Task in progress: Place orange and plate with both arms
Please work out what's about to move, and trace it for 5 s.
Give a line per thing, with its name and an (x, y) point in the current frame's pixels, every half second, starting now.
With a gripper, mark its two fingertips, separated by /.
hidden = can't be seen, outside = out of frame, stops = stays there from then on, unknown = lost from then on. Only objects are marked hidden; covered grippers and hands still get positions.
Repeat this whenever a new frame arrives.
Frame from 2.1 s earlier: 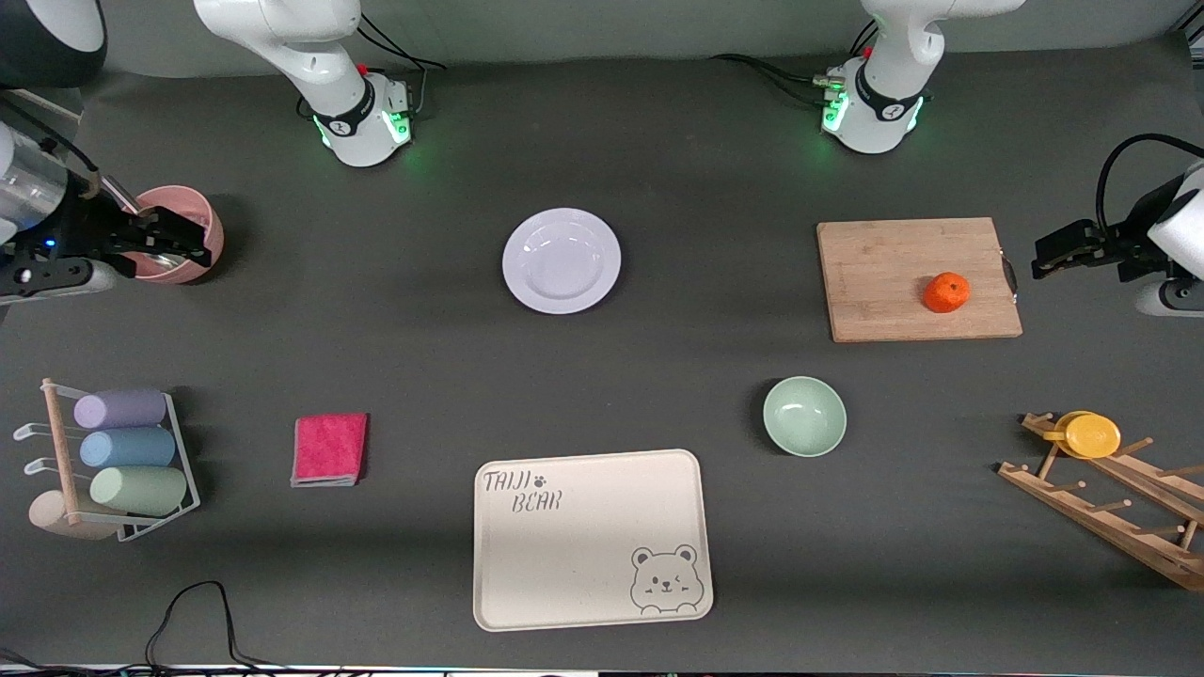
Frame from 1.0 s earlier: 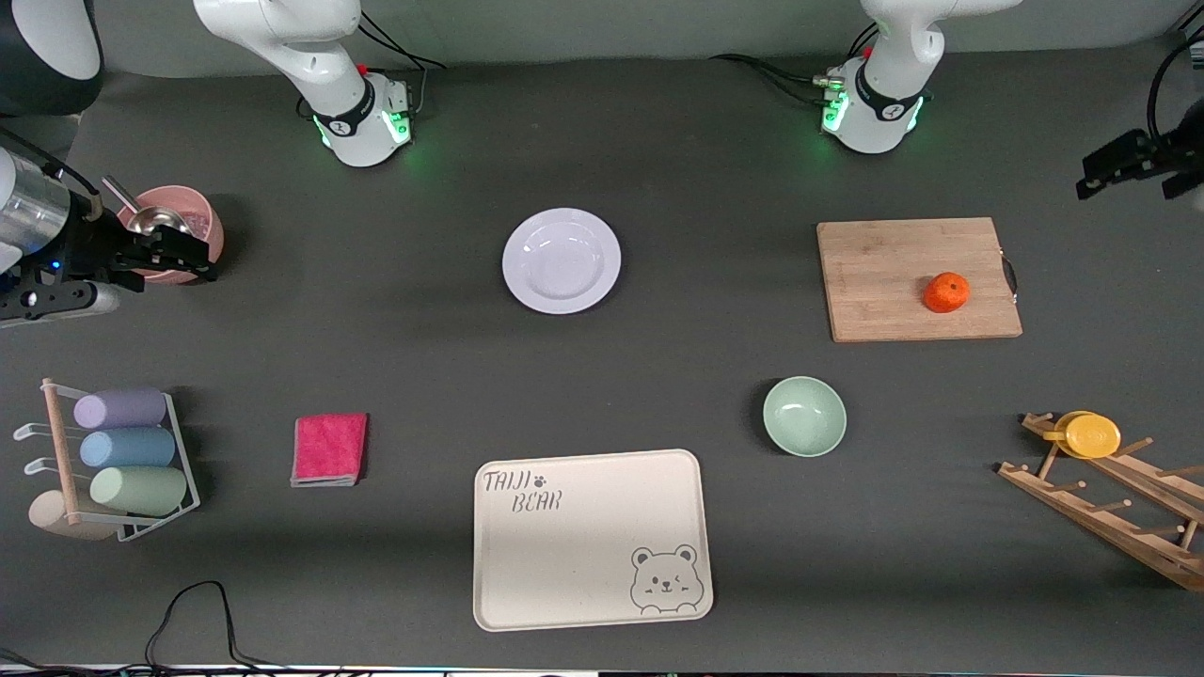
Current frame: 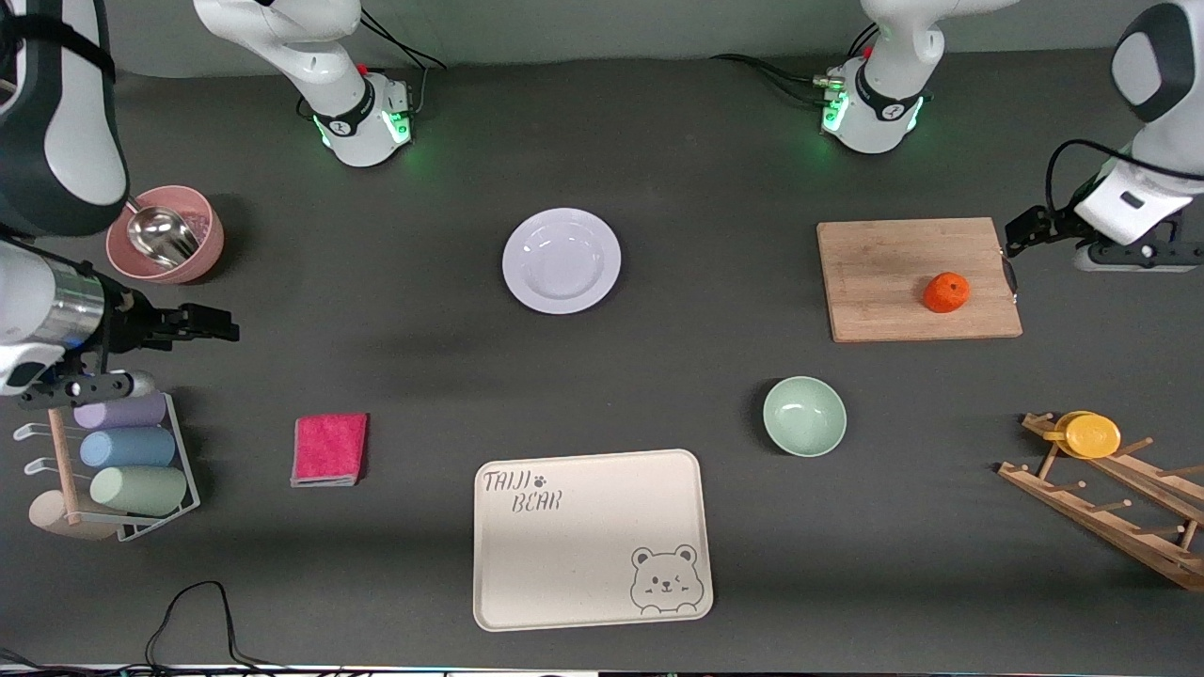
orange: (946, 292) (946, 292) (946, 292) (944, 294) (942, 295) (942, 295) (962, 296) (999, 288) (1029, 270) (817, 253) (637, 215)
robot's left gripper: (1014, 250)/(1080, 250) (971, 269)/(1028, 270) (940, 282)/(992, 285) (927, 284)/(977, 287) (920, 287)/(968, 290) (925, 289)/(960, 292) (932, 294)/(967, 296) (1005, 276)/(1048, 278) (1008, 258)/(1057, 259) (790, 250)/(836, 245) (612, 214)/(656, 207)
robot's right gripper: (171, 342)/(233, 333) (167, 351)/(227, 345) (152, 354)/(209, 352) (149, 374)/(207, 372) (141, 381)/(198, 380) (149, 388)/(210, 383) (185, 396)/(242, 382) (191, 397)/(247, 383) (225, 397)/(274, 382) (246, 391)/(291, 377) (248, 390)/(293, 377)

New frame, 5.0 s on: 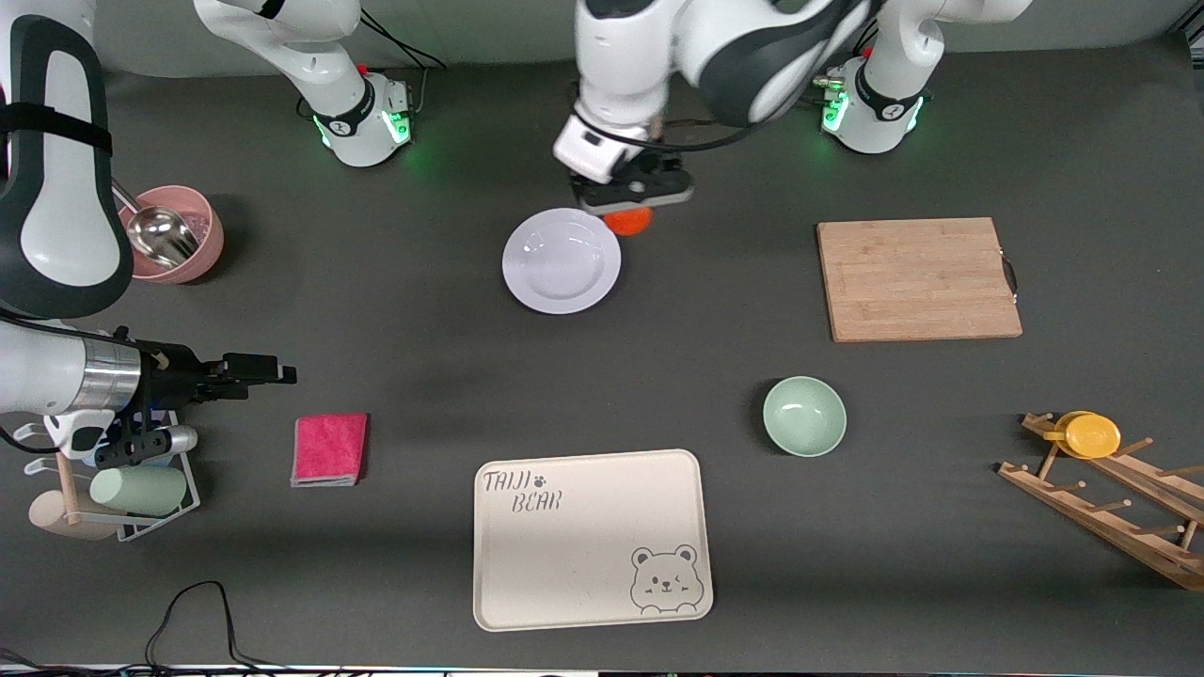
orange: (626, 213) (568, 207) (566, 230) (563, 254) stops
robot's left gripper: (605, 212)/(648, 205) (547, 205)/(585, 198) (543, 249)/(577, 242) (544, 261)/(576, 256) (544, 261)/(577, 255) (535, 261)/(582, 252) (566, 211)/(625, 197) (794, 231)/(869, 213) (1006, 263)/(1085, 249) (1040, 287)/(1120, 279) (1032, 280)/(1112, 277)
robot's right gripper: (248, 390)/(293, 376) (265, 384)/(304, 373) (279, 379)/(312, 368) (274, 379)/(305, 368) (274, 379)/(306, 368) (274, 379)/(306, 368) (276, 378)/(307, 367) (298, 369)/(318, 366) (345, 325)/(359, 317) (387, 287)/(395, 272) (411, 275)/(413, 256)

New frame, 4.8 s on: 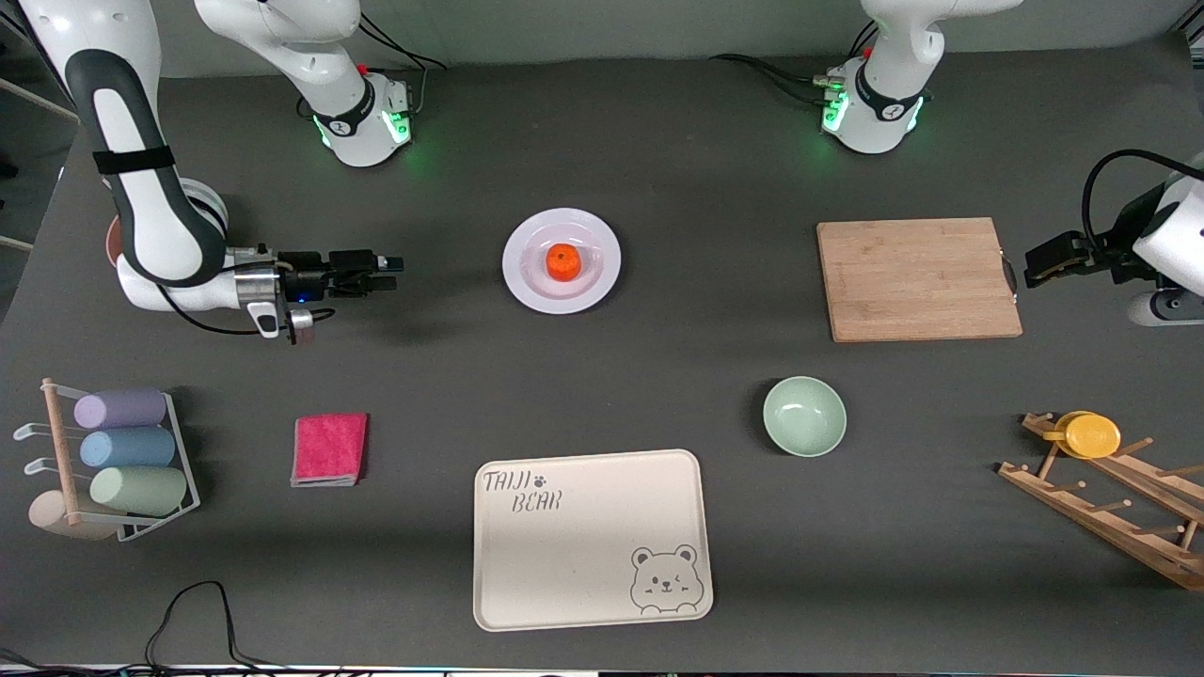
orange: (563, 263) (563, 263) (563, 263) (563, 263) (563, 263) (563, 263) (563, 263) (569, 270) (576, 280) (579, 303) (582, 333)
pale lavender plate: (561, 261) (561, 261) (561, 261) (561, 261) (561, 261) (561, 261) (561, 261) (565, 260) (569, 263) (572, 283) (575, 311)
robot's right gripper: (398, 281)/(404, 263) (435, 269)/(435, 249) (474, 272)/(472, 253) (485, 277)/(487, 259) (505, 278)/(509, 260) (511, 281)/(515, 265) (518, 282)/(523, 267) (528, 280)/(529, 277) (530, 281)/(530, 280) (534, 311)/(535, 311) (538, 340)/(538, 340)

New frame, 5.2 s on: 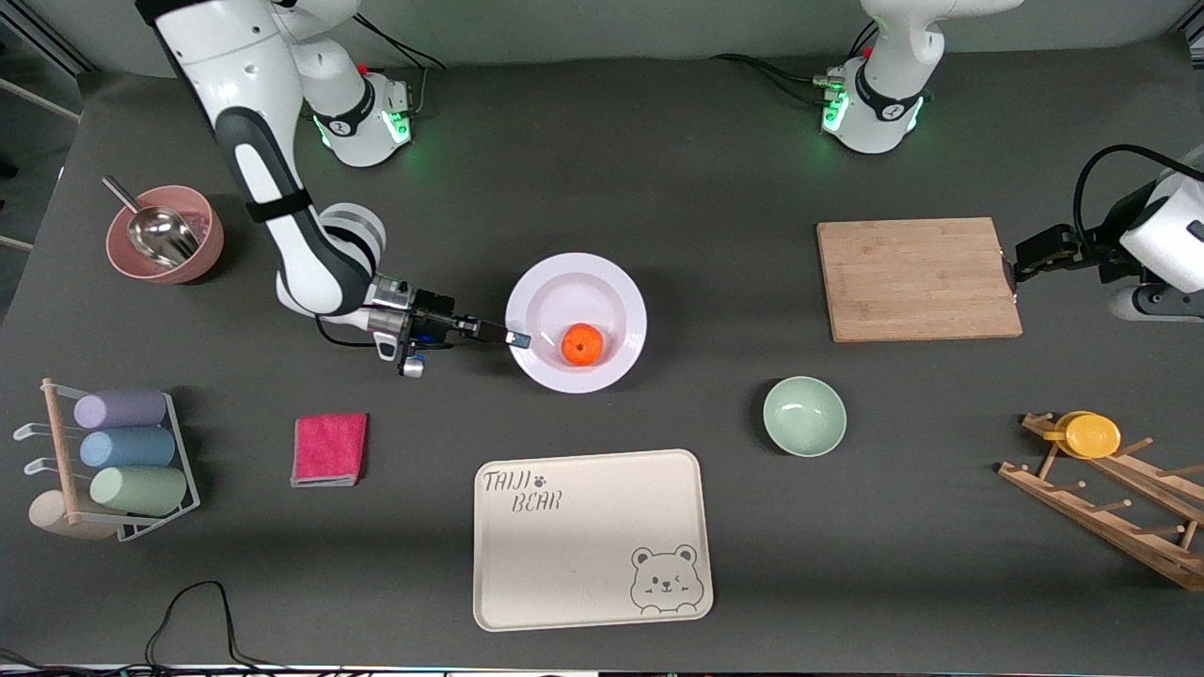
orange: (583, 344) (584, 350) (582, 383) (574, 447) (566, 512) (572, 540) (590, 535) stops
pale lavender plate: (576, 322) (576, 325) (573, 357) (567, 422) (562, 487) (568, 517) (584, 514) stops
robot's right gripper: (529, 342)/(529, 342) (521, 350)/(521, 350) (520, 363)/(521, 363) (531, 428)/(531, 428) (505, 522)/(506, 522) (514, 534)/(515, 534) (535, 532)/(536, 532) (549, 529)/(550, 529) (546, 531)/(547, 531) (542, 534)/(545, 532) (529, 539)/(542, 531)

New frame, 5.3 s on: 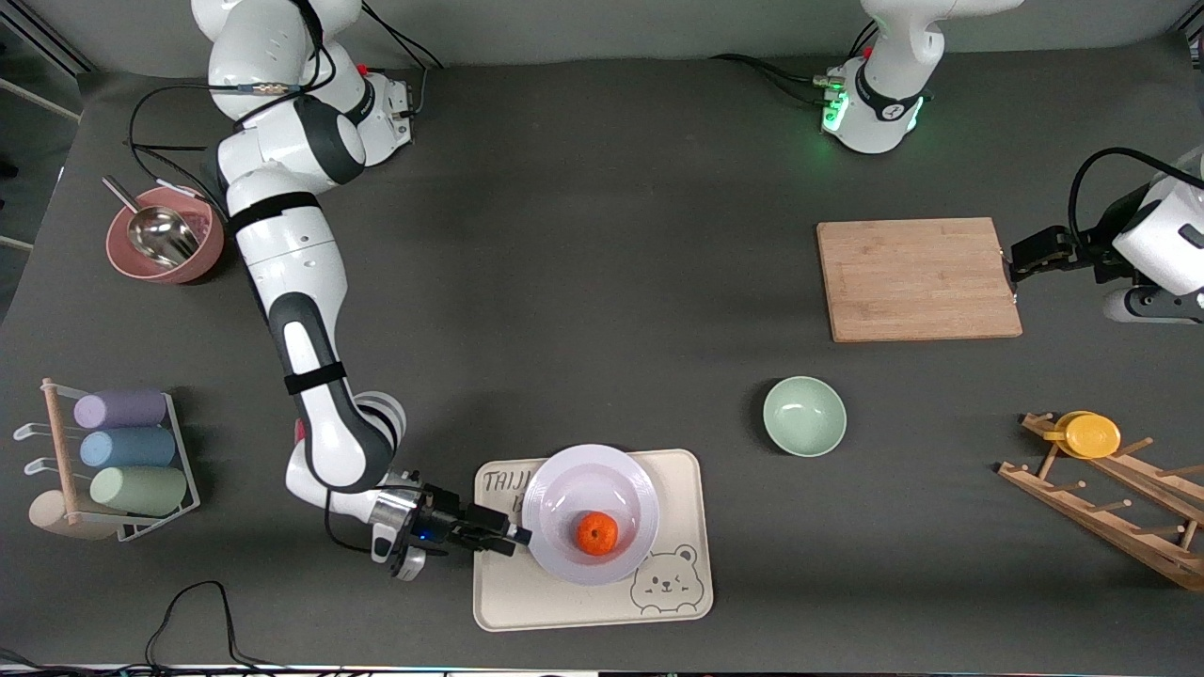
robot's right gripper: (514, 550)/(530, 539) (480, 563)/(503, 552) (445, 528)/(477, 516) (395, 467)/(433, 452) (345, 410)/(394, 401) (306, 384)/(360, 375) (301, 378)/(355, 372) (282, 378)/(339, 375) (211, 357)/(271, 358) (200, 324)/(259, 322) (173, 300)/(233, 296)

